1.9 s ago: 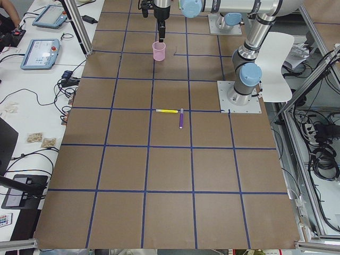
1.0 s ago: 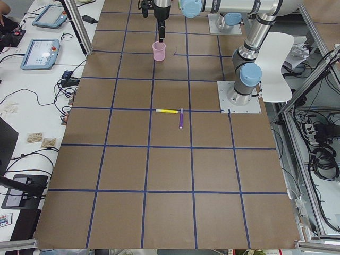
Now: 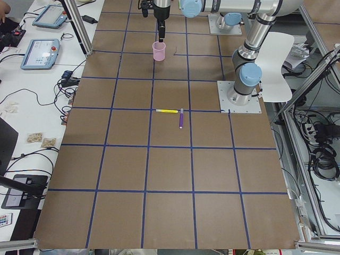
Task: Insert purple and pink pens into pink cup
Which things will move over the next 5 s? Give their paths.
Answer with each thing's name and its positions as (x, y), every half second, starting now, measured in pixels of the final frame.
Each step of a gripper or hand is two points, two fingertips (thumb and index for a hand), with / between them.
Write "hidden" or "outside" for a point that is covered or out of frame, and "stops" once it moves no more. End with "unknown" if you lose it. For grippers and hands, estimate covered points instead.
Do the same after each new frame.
right gripper (near arm): (161, 42)/(162, 38) (161, 42)/(162, 38) (160, 51)/(161, 47) (158, 62)/(159, 56) (163, 87)/(171, 79) (168, 111)/(183, 102) (168, 114)/(184, 110) (169, 117)/(185, 117) (171, 121)/(188, 122) (173, 124)/(189, 125) (173, 125)/(188, 126)
human hand: (4, 19)/(4, 23) (4, 28)/(2, 33) stops

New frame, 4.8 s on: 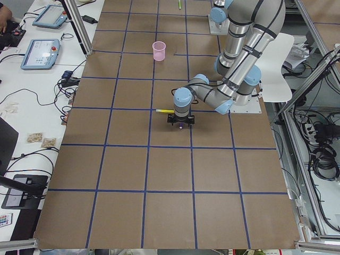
purple pen: (181, 118) (181, 119) (181, 119) (180, 119) (179, 118) (177, 117) (170, 104) (159, 75) (159, 63) (160, 53) (161, 43)
pink pen: hidden hidden hidden (165, 27) (162, 35) (160, 42) (160, 43) hidden hidden hidden (158, 51)
right gripper (near arm): (173, 125)/(189, 126) (175, 126)/(186, 126) (177, 127)/(184, 127) (178, 127)/(182, 127) (177, 126)/(181, 126) (175, 124)/(180, 123) (169, 110)/(173, 109) (158, 81)/(162, 80) (159, 68)/(163, 67) (162, 57)/(165, 55) (164, 45)/(168, 44)
left gripper (far arm): outside outside outside (168, 27)/(171, 28) (165, 34)/(168, 35) (162, 41)/(165, 42) (162, 42)/(165, 42) (162, 45)/(165, 45) outside outside outside

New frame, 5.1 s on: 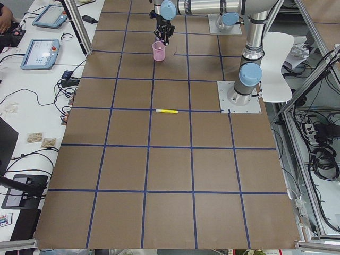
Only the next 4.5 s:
purple pen: (161, 41) (161, 43) (161, 45) (161, 47) (160, 49) stops
right gripper (near arm): (164, 44)/(168, 43) (164, 44)/(168, 43) (164, 44)/(167, 43) (163, 44)/(168, 44) (161, 44)/(168, 44) (159, 44)/(169, 44) (158, 39)/(168, 38) (158, 39)/(165, 37) (158, 40)/(161, 38) (158, 41)/(159, 38)
human hand: (7, 29)/(3, 33) (7, 29)/(3, 33) (7, 29)/(3, 33) (7, 29)/(3, 33) (7, 29)/(3, 33) (8, 29)/(3, 33) (10, 28)/(6, 33) (12, 27)/(10, 31) (15, 26)/(16, 28) (17, 25)/(20, 27)

